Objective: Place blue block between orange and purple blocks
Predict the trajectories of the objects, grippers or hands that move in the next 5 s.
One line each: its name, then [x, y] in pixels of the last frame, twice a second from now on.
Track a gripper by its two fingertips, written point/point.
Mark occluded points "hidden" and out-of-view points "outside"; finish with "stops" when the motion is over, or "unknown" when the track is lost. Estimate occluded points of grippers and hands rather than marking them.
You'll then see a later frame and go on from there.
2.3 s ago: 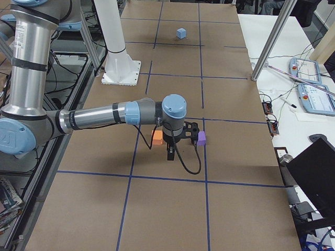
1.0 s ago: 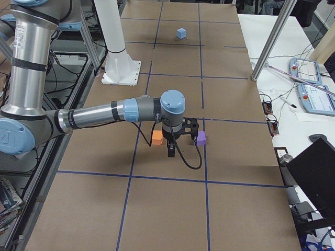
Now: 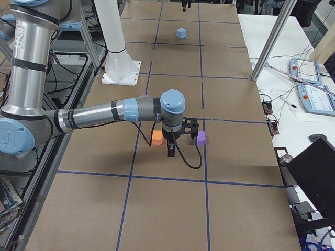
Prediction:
light blue block: [181, 33] [181, 33] [181, 33] [181, 33] [180, 40] [179, 51] [179, 60] [179, 65] [180, 71] [180, 74] [180, 74]
robot's left gripper: [186, 13]/[182, 16] [186, 27]/[180, 30] [184, 34]/[177, 38] [183, 36]/[176, 40] [181, 38]/[177, 40] [183, 46]/[181, 49] [179, 65]/[177, 68] [180, 73]/[179, 77] [180, 74]/[179, 79] [186, 59]/[185, 65] [188, 37]/[187, 41]
robot's right gripper: [171, 138]/[171, 155] [171, 138]/[171, 155] [171, 138]/[171, 155] [171, 137]/[171, 154] [171, 136]/[171, 153] [171, 134]/[171, 151] [170, 133]/[171, 150] [170, 131]/[170, 148] [173, 124]/[173, 140] [180, 100]/[179, 113] [178, 72]/[174, 83]

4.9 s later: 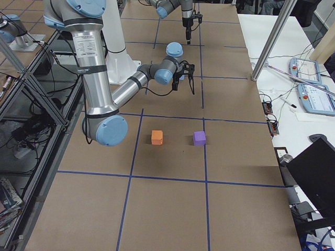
light blue block: [180, 74] [180, 74] [180, 74] [180, 74] [180, 75] [181, 92] [181, 117] [179, 123] [178, 129] [176, 135] [175, 136]
robot's left gripper: [188, 42]/[187, 47] [188, 28]/[186, 32] [188, 27]/[186, 31] [188, 27]/[186, 31] [188, 27]/[186, 31] [188, 27]/[186, 31] [188, 27]/[186, 31] [188, 26]/[186, 31] [188, 26]/[186, 31] [188, 22]/[186, 27] [188, 14]/[185, 20]
robot's right gripper: [179, 79]/[176, 90] [180, 64]/[177, 73] [184, 66]/[181, 74] [184, 70]/[181, 78] [183, 73]/[182, 78] [185, 82]/[184, 88] [184, 113]/[184, 119] [180, 127]/[180, 133] [179, 130]/[179, 137] [179, 131]/[179, 138] [180, 126]/[180, 138]

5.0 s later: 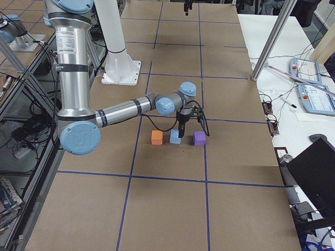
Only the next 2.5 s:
robot's left gripper: [188, 14]/[185, 20] [188, 7]/[184, 12] [189, 1]/[185, 6] outside/[184, 3] [184, 1]/[182, 4] [184, 1]/[183, 4]
robot's right gripper: [180, 126]/[180, 138] [183, 119]/[182, 132] [181, 130]/[180, 145] [174, 146]/[175, 164] [171, 150]/[171, 169] [170, 149]/[170, 167]

